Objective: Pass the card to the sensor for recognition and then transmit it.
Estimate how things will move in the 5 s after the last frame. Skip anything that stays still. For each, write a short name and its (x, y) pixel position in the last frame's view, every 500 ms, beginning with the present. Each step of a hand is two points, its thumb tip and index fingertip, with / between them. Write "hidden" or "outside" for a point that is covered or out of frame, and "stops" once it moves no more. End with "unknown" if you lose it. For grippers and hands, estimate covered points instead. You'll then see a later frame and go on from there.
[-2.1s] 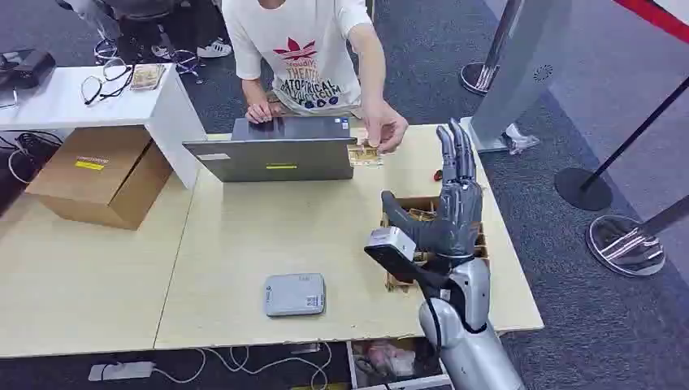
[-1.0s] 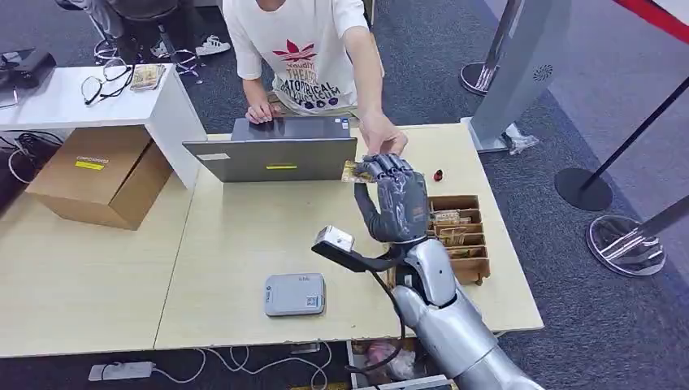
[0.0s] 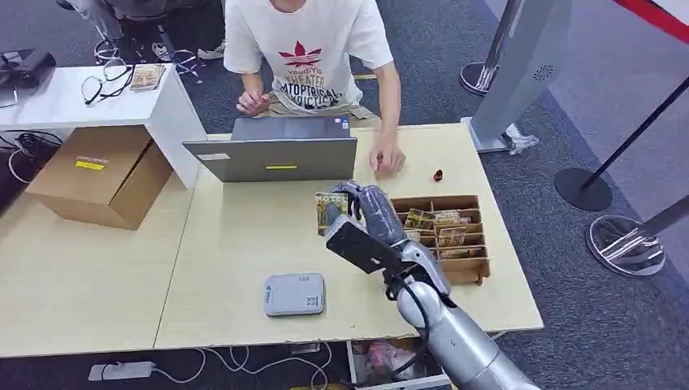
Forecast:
yellow hotel card: (332, 213) (309, 248) (296, 277) (295, 296) (305, 301) (312, 295) (316, 292) (317, 292) (315, 286) (312, 277) (312, 257)
robot hand: (331, 208)/(335, 191) (314, 248)/(308, 223) (300, 273)/(294, 251) (297, 291)/(292, 269) (304, 297)/(300, 274) (310, 292)/(307, 268) (313, 289)/(312, 265) (314, 289)/(312, 264) (313, 281)/(312, 258) (310, 269)/(311, 248) (310, 247)/(313, 228)

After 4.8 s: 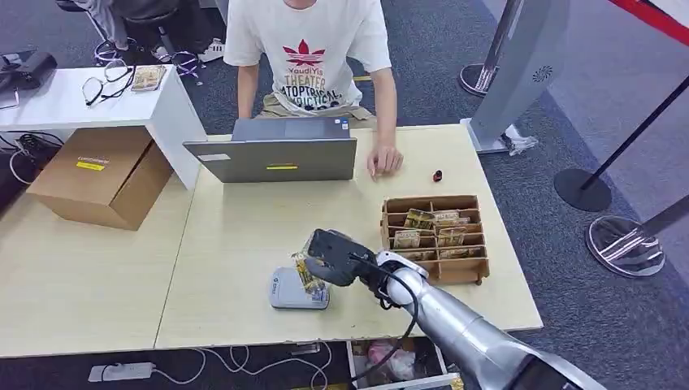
yellow hotel card: (310, 271) (314, 235) (341, 169) (353, 144) (358, 147) (347, 141) hidden (383, 172) (382, 172) (387, 170) (388, 168)
robot hand: (308, 262)/(311, 242) (313, 224)/(317, 206) (343, 158)/(349, 139) (354, 135)/(362, 121) (361, 138)/(366, 122) (347, 148)/(365, 111) (343, 164)/(365, 102) (371, 184)/(394, 114) (388, 217)/(406, 148) (399, 224)/(412, 167) (413, 235)/(423, 181)
human hand on the left: outside outside outside outside outside outside outside outside (291, 87)/(295, 97) (302, 104)/(301, 114) (306, 109)/(303, 124)
human hand on the right: (372, 175)/(381, 173) (372, 175)/(381, 173) (377, 149)/(388, 153) (327, 112)/(350, 119) (342, 121)/(354, 131) (347, 118)/(358, 125) (381, 118)/(391, 128) (387, 154)/(395, 159) (388, 161)/(395, 163) stops

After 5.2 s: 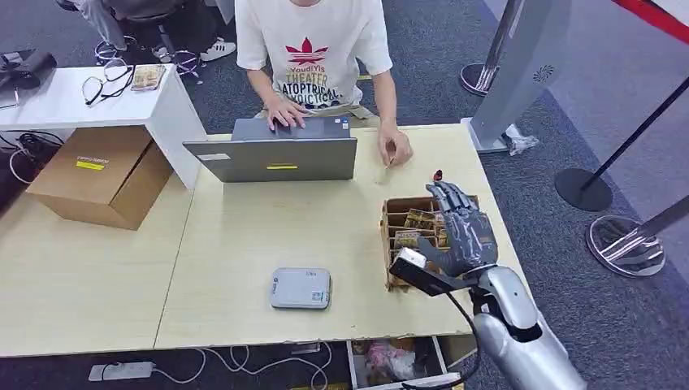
yellow hotel card: (388, 168) (390, 169) (390, 166) (392, 155) (392, 144) (389, 138) (392, 141) (381, 145) (392, 150) (396, 155) (390, 156)
robot hand: (419, 240)/(428, 186) (435, 243)/(438, 201) (439, 244)/(438, 214) (443, 248)/(442, 217) (450, 252)/(450, 221) (454, 249)/(454, 222) (458, 238)/(458, 225) (456, 234)/(458, 222) (455, 233)/(456, 221) (458, 235)/(458, 222) (456, 240)/(456, 214)
human hand on the left: (307, 110)/(304, 126) (306, 110)/(297, 125) (285, 105)/(278, 118) (259, 112)/(244, 119) outside outside outside outside outside outside outside
human hand on the right: (386, 163)/(394, 163) (388, 162)/(395, 162) (388, 161)/(395, 162) (388, 158)/(396, 160) (388, 144)/(395, 144) (386, 137)/(395, 141) (387, 138)/(395, 141) (381, 136)/(389, 147) (385, 144)/(395, 150) (390, 150)/(397, 149) (385, 155)/(393, 158)

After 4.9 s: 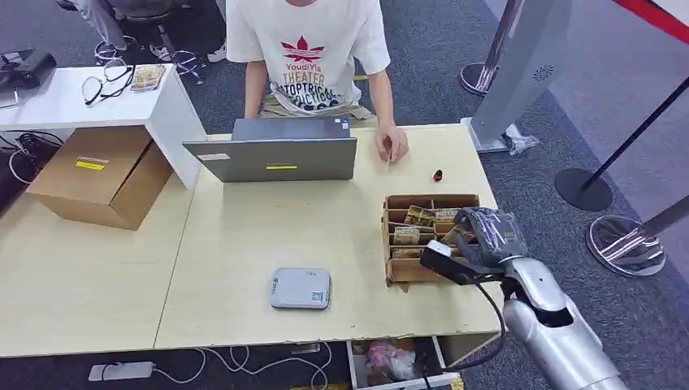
robot hand: (458, 238)/(455, 220) (450, 248)/(456, 189) (445, 234)/(454, 176) (440, 221)/(452, 164) (446, 214)/(444, 180) (450, 214)/(448, 193) (451, 225)/(451, 200) (454, 233)/(450, 207) (464, 242)/(459, 217) (468, 247)/(465, 220) (472, 248)/(471, 224)
human hand on the right: (384, 156)/(393, 159) (386, 152)/(394, 151) (389, 149)/(397, 149) (391, 145)/(401, 147) (385, 154)/(392, 158) (384, 151)/(393, 154) (389, 147)/(396, 144) (389, 149)/(396, 151) (383, 156)/(392, 161) (386, 152)/(396, 154) (388, 150)/(397, 150)

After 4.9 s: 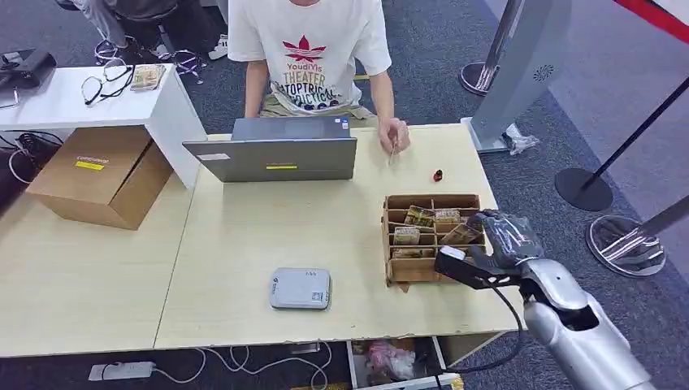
yellow hotel card: (460, 235) (459, 240) (460, 239) (459, 238) (461, 227) (464, 204) (474, 156) (477, 121) (472, 111) hidden hidden
robot hand: (472, 250)/(469, 222) (476, 241)/(476, 231) (476, 240)/(476, 229) (475, 239)/(473, 228) (474, 227)/(470, 217) (478, 200)/(473, 192) (487, 156)/(481, 147) (489, 122)/(483, 111) (477, 112)/(471, 101) (458, 116)/(452, 105) (440, 120)/(433, 110)

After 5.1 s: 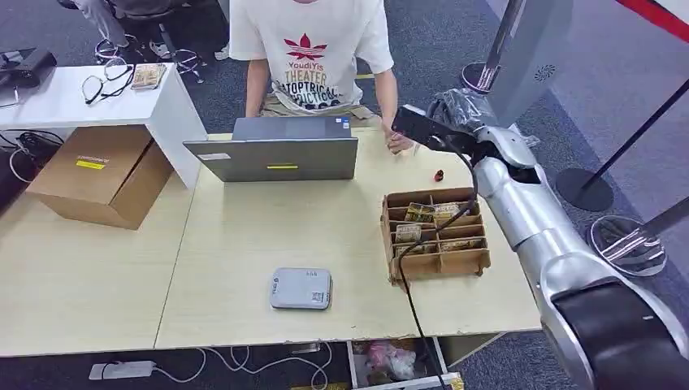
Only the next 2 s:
yellow hotel card: (395, 144) hidden hidden hidden (372, 163)
robot hand: (436, 121)/(430, 111) (438, 119)/(433, 107) (440, 117)/(436, 104) (430, 133)/(437, 102) (411, 160)/(438, 100)
human hand on the left: outside outside (290, 89)/(285, 101) (297, 96)/(293, 109) (310, 107)/(305, 122)
human hand on the right: (390, 144)/(399, 147) (400, 129)/(412, 129) (410, 114)/(425, 111) (402, 124)/(414, 122) (380, 152)/(389, 152)

